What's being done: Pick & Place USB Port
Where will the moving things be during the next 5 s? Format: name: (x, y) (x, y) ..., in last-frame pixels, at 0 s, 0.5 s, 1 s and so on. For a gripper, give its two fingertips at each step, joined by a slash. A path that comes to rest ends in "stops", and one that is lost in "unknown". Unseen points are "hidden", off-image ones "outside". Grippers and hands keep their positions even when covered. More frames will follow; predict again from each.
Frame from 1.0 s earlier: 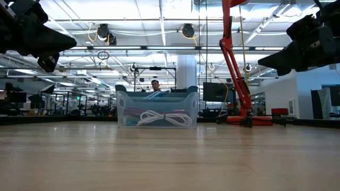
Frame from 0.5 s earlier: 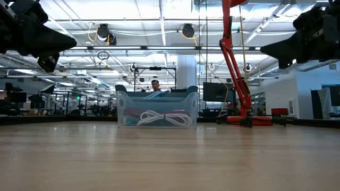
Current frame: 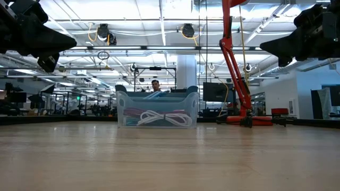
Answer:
robot's left gripper: (74, 42)/(73, 40) (74, 42)/(73, 40) (74, 42)/(73, 40) (74, 42)/(73, 41) (72, 60)/(70, 59) (72, 64)/(70, 63) (83, 76)/(81, 75) (80, 61)/(78, 60) (78, 51)/(77, 49) (79, 54)/(77, 53) (79, 53)/(77, 53)

